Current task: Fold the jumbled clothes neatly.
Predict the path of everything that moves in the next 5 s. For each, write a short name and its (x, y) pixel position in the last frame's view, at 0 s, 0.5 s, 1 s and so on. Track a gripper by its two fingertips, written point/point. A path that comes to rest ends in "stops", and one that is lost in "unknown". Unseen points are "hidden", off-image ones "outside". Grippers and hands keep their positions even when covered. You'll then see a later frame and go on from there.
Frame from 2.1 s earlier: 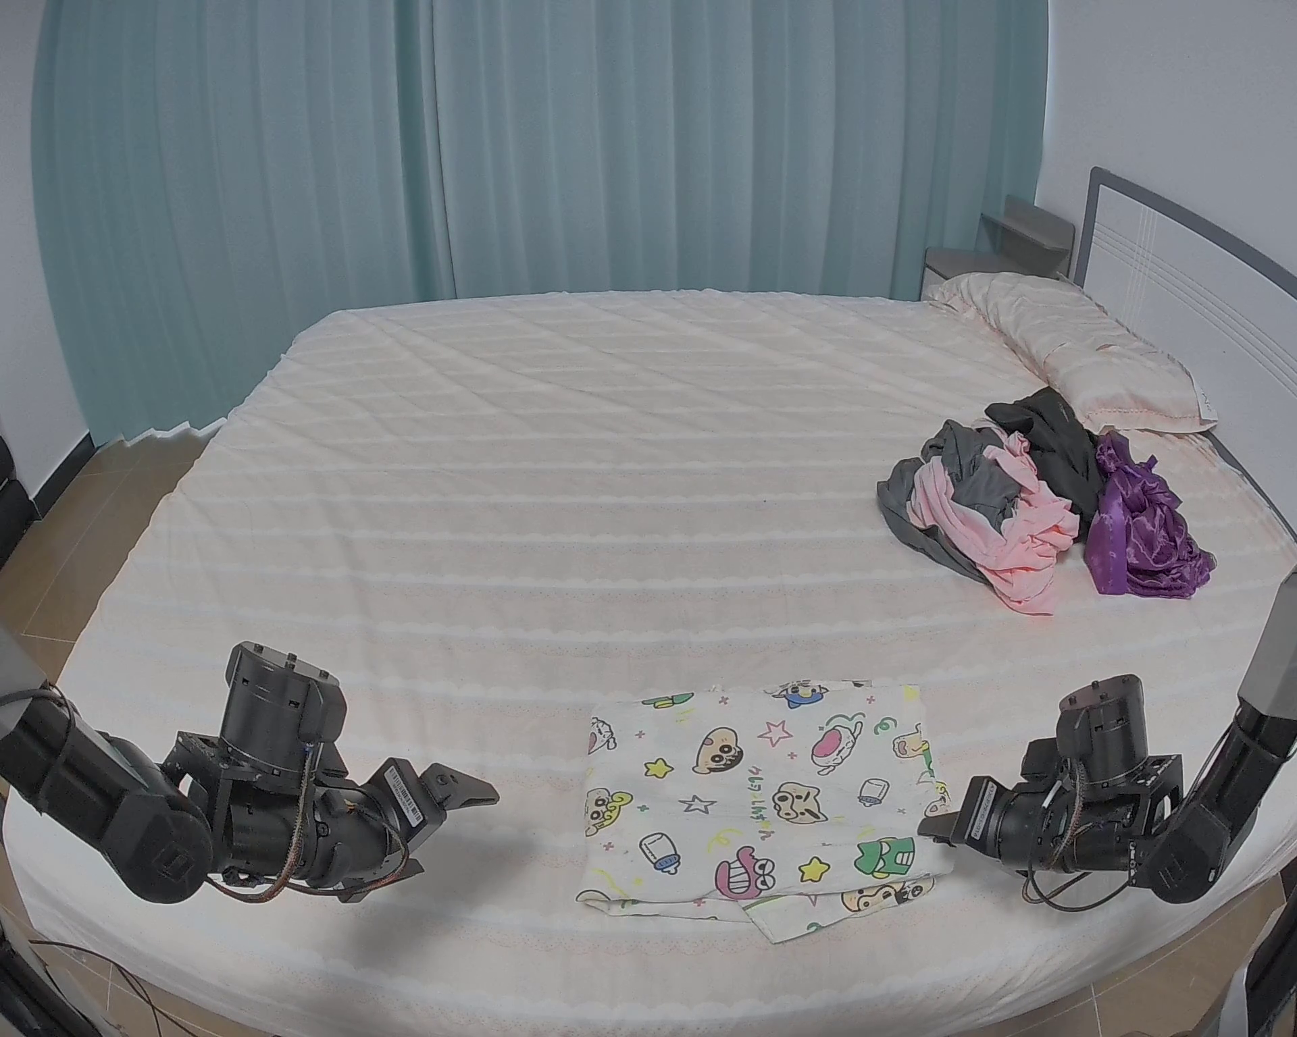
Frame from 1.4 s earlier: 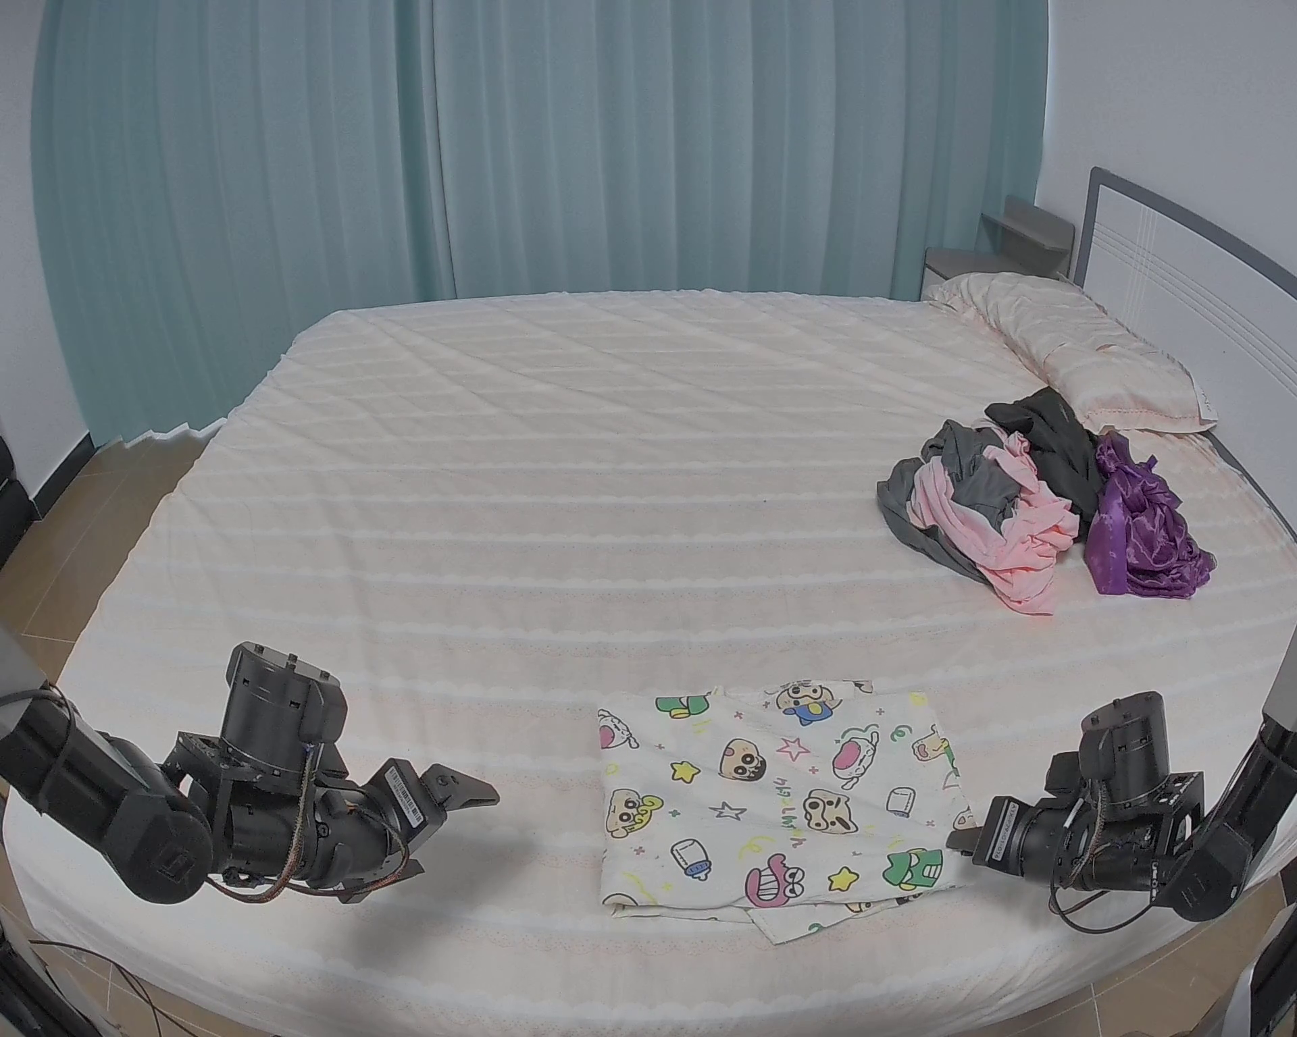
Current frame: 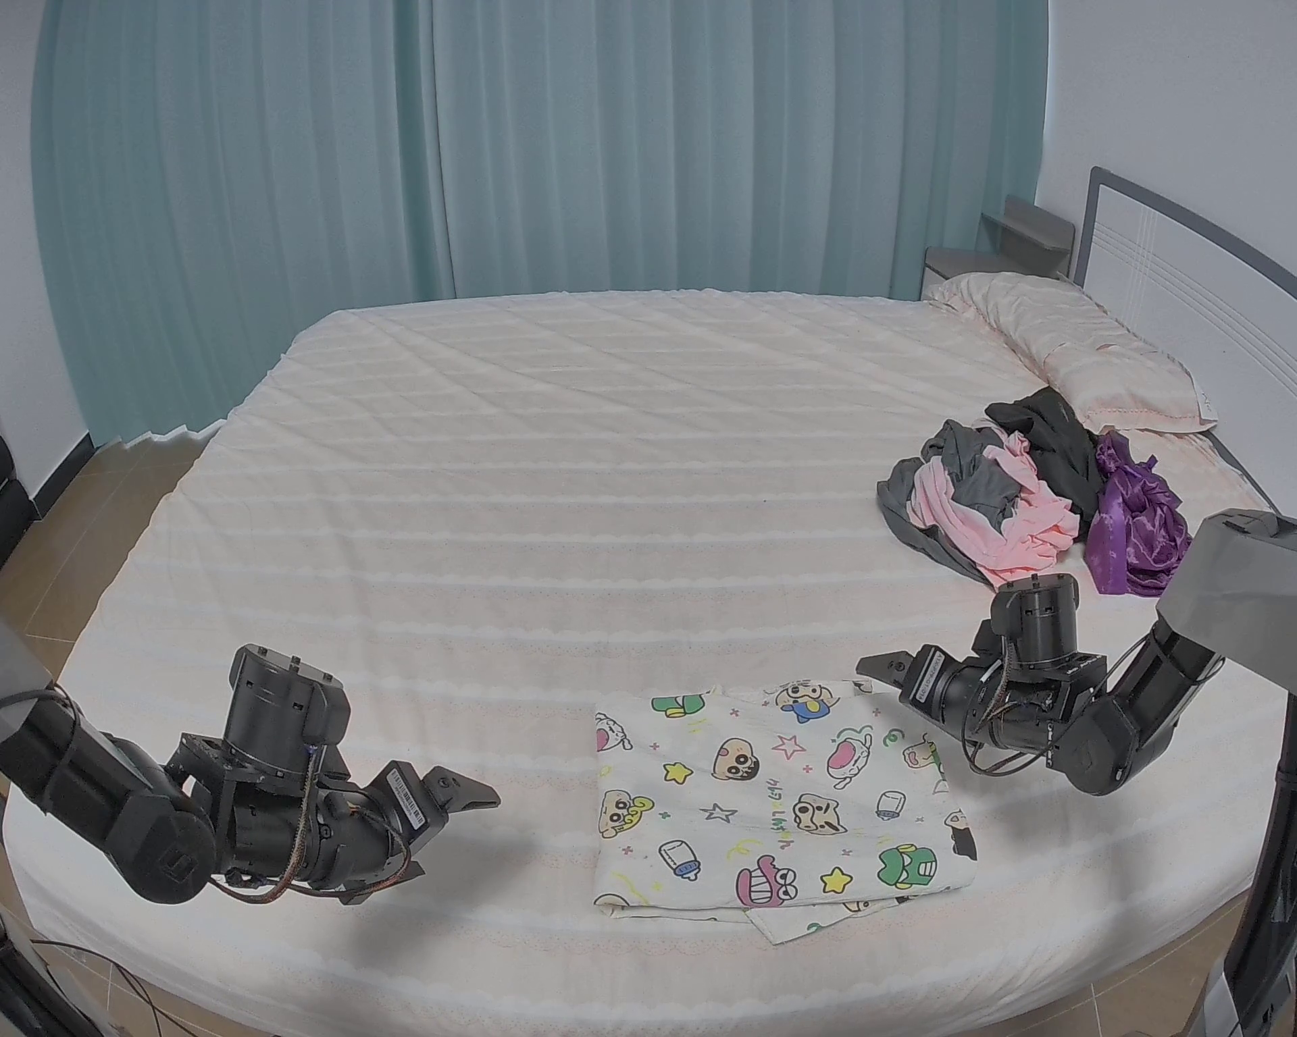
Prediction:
robot's left gripper: (420, 868)/(494, 801) (420, 869)/(495, 801) (420, 870)/(495, 803) (421, 869)/(496, 802) (482, 811)/(563, 749) (553, 800)/(643, 759) (627, 801)/(653, 789) (636, 798)/(643, 794) (643, 793)/(651, 788) stops
robot's right gripper: (863, 665)/(922, 705) (909, 681)/(913, 683) (922, 677)/(925, 679) (909, 658)/(951, 694) (899, 720)/(960, 761) (872, 765)/(936, 799) (878, 785)/(897, 795) (885, 771)/(889, 775) (894, 768)/(898, 772) (902, 759)/(906, 763) (908, 753)/(911, 757)

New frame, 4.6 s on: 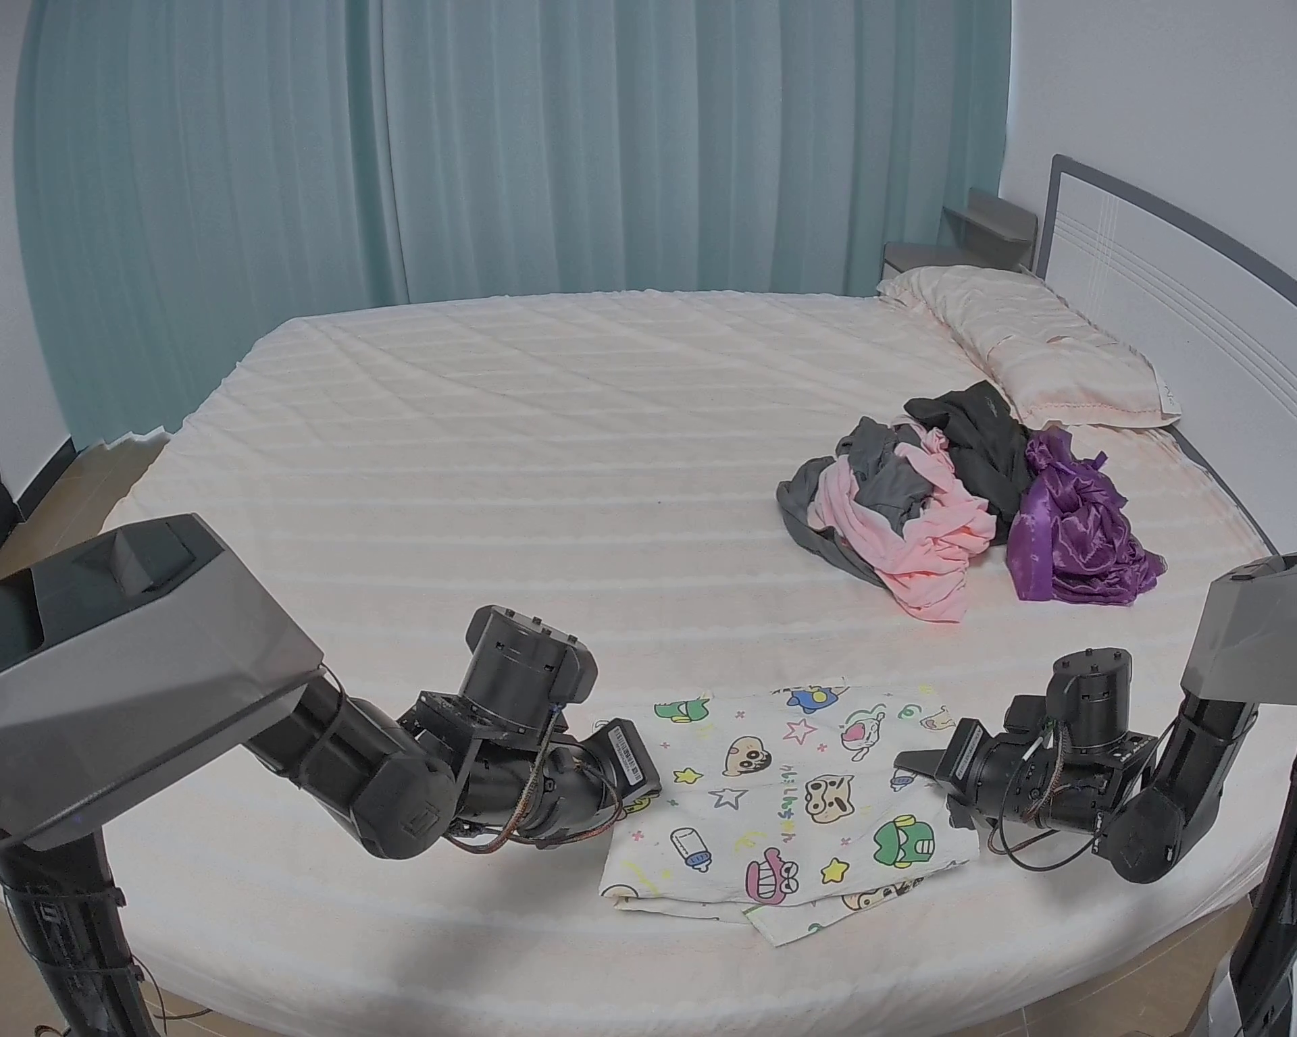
robot's left gripper: (647, 790)/(654, 785) (650, 791)/(658, 786) (647, 797)/(655, 792) (580, 827)/(671, 772) (575, 807)/(665, 749) (579, 794)/(669, 736) (604, 782)/(688, 715) (631, 830)/(721, 772) (632, 860)/(727, 808) (621, 828)/(715, 770) (623, 831)/(717, 774)
robot's right gripper: (903, 757)/(908, 762) (908, 753)/(912, 757) (912, 750)/(916, 754) (906, 756)/(964, 786) (924, 827)/(991, 826) (964, 858)/(968, 857) (937, 878)/(1005, 856) (957, 835)/(1029, 818) (942, 718)/(1006, 736) (877, 681)/(937, 704) (906, 686)/(910, 687)

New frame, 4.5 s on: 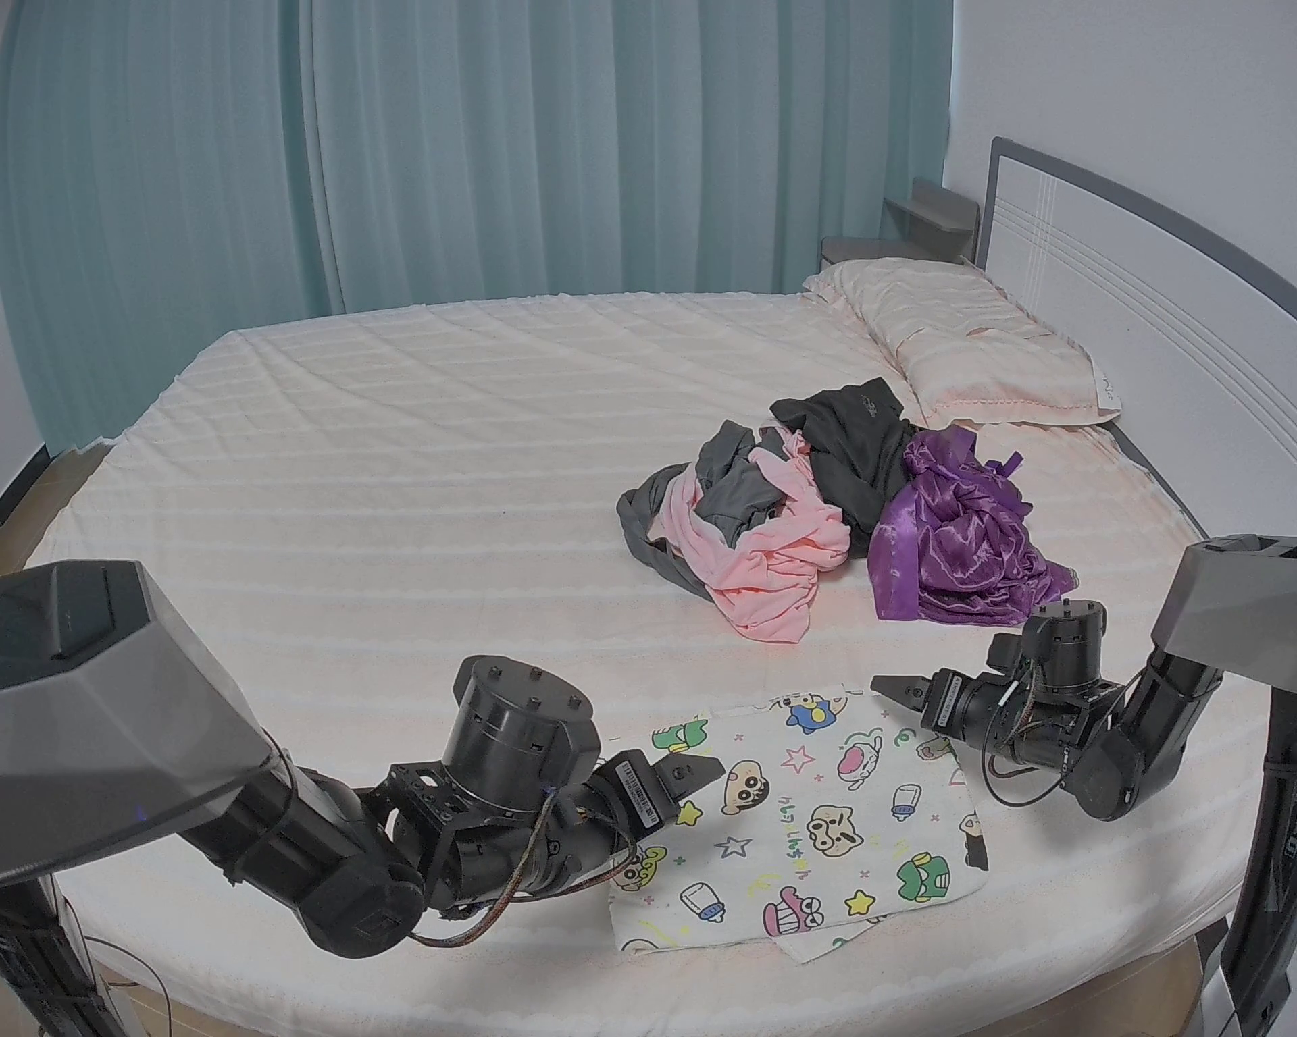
robot's left gripper: (621, 828)/(715, 770) (623, 831)/(717, 774) (597, 802)/(689, 744) (428, 664)/(523, 605) (138, 674)/(223, 630) (7, 740)/(86, 729) outside/(41, 817) outside/(44, 845) (32, 845)/(118, 883) (19, 847)/(97, 868) (58, 851)/(151, 912)
robot's right gripper: (877, 681)/(937, 704) (906, 686)/(910, 687) (911, 642)/(965, 672) (1007, 598)/(1065, 625) (1145, 675)/(1194, 680) (1186, 852)/(1236, 819) (1214, 875)/(1273, 834) (1222, 870)/outside (1218, 875)/(1282, 828) stops

